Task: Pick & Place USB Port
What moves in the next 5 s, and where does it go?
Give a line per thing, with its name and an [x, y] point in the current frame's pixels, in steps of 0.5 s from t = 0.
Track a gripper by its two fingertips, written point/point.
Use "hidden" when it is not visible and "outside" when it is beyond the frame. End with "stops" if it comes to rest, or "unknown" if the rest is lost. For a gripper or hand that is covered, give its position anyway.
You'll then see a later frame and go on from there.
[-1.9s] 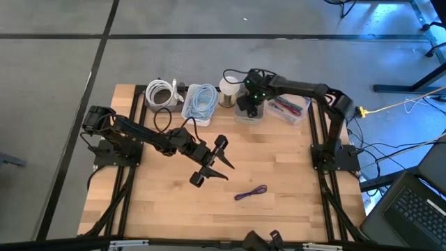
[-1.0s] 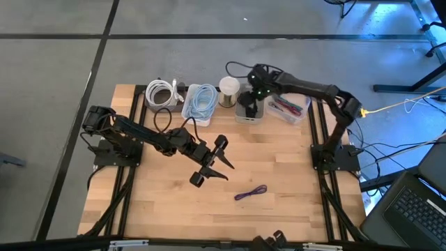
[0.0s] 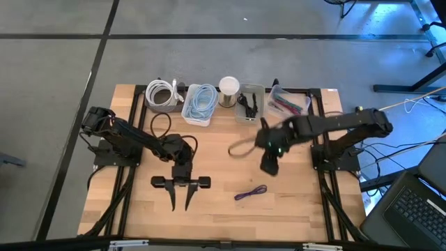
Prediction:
purple coiled cable: [251, 192] [251, 192] [251, 192] [248, 194] [247, 194] [254, 172] [266, 135] [277, 98] [286, 96] [284, 99] [284, 102]
robot's left gripper: [185, 210]/[174, 210] [195, 207]/[184, 209] [235, 149]/[235, 153] [224, 135]/[226, 139] [222, 136]/[224, 141] [222, 137]/[224, 142] [221, 139]/[223, 143] [221, 138]/[223, 143] [220, 135]/[222, 139] [227, 135]/[229, 140] [227, 136]/[229, 140]
robot's right gripper: [260, 163]/[263, 155] [265, 193]/[265, 184] [266, 200]/[266, 191] [257, 199]/[257, 190] [250, 197]/[249, 188] [251, 194]/[251, 191] [265, 170]/[265, 170] [276, 116]/[276, 116] [294, 94]/[294, 94] [297, 100]/[297, 100] [288, 104]/[288, 104]

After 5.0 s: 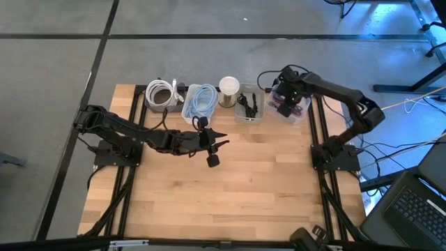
robot's left gripper: [227, 136]/[229, 140] [227, 136]/[229, 141] [227, 136]/[229, 141] [227, 136]/[229, 141] [227, 136]/[229, 141] [227, 136]/[229, 141] [227, 136]/[229, 141] [227, 136]/[229, 141] [227, 136]/[229, 141] [214, 137]/[215, 142] [187, 136]/[187, 141]
robot's right gripper: [288, 104]/[288, 104] [289, 108]/[289, 108] [287, 108]/[289, 105] [288, 96]/[291, 94] [278, 102]/[278, 102] [277, 129]/[277, 129] [282, 146]/[282, 145] stops

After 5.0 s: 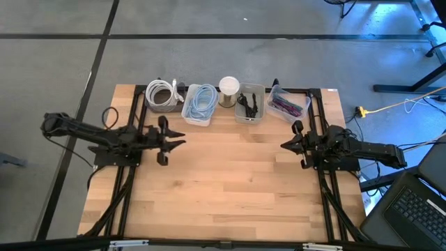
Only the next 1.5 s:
robot's left gripper: [187, 136]/[187, 141] [176, 136]/[176, 141] stops

